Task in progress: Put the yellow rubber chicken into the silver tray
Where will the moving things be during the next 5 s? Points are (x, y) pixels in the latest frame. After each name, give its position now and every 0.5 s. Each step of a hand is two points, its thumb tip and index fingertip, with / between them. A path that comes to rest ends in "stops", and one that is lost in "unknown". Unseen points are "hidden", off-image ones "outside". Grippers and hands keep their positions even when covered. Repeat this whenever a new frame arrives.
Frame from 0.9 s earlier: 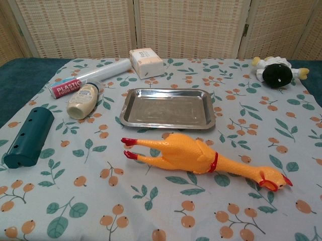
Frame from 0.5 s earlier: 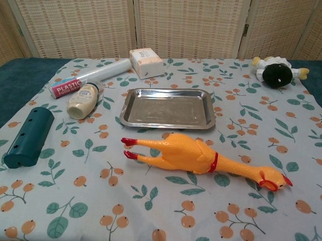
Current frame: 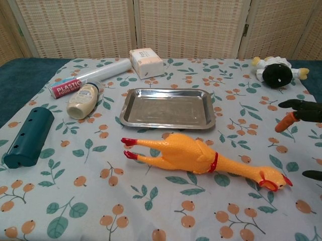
yellow rubber chicken: (200, 160) (200, 160) (201, 161) (196, 139) (180, 123) (153, 115) (155, 108) (145, 102) (139, 101) (140, 99) (141, 96)
left robot hand: outside outside outside outside (46, 152)/(80, 107) (92, 127)/(115, 93) (118, 125)/(131, 89) (115, 121)/(127, 82) (118, 117)/(128, 78) (119, 111)/(120, 81) (119, 105)/(116, 79)
right robot hand: (303, 174)/(277, 130) (237, 185)/(223, 156) (231, 175)/(231, 160) (225, 144)/(229, 131) (208, 128)/(212, 113) (182, 120)/(185, 106) (173, 116)/(175, 100) (164, 108)/(168, 91) (156, 111)/(159, 92) (157, 106)/(163, 87) (158, 103)/(165, 84)

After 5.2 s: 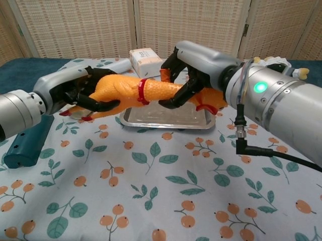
yellow rubber chicken: (141, 94) (144, 96) (142, 93) (143, 95) (146, 97) (159, 87) (176, 69) (176, 76) (169, 92) (177, 99) (189, 98)
left robot hand: (119, 102)/(116, 76) (121, 117)/(129, 75) (122, 103)/(126, 76) (122, 102)/(120, 77) (120, 116)/(126, 81) (103, 115)/(115, 73) (67, 87)/(77, 50) (46, 84)/(57, 47) (49, 94)/(61, 58) (48, 96)/(60, 62) (46, 94)/(59, 61)
right robot hand: (159, 102)/(166, 84) (163, 102)/(169, 84) (162, 102)/(168, 84) (163, 103)/(169, 84) (165, 101)/(171, 83) (178, 91)/(184, 72) (197, 78)/(204, 61) (197, 86)/(204, 72) (186, 101)/(193, 90) (194, 110)/(191, 86) (195, 106)/(190, 68)

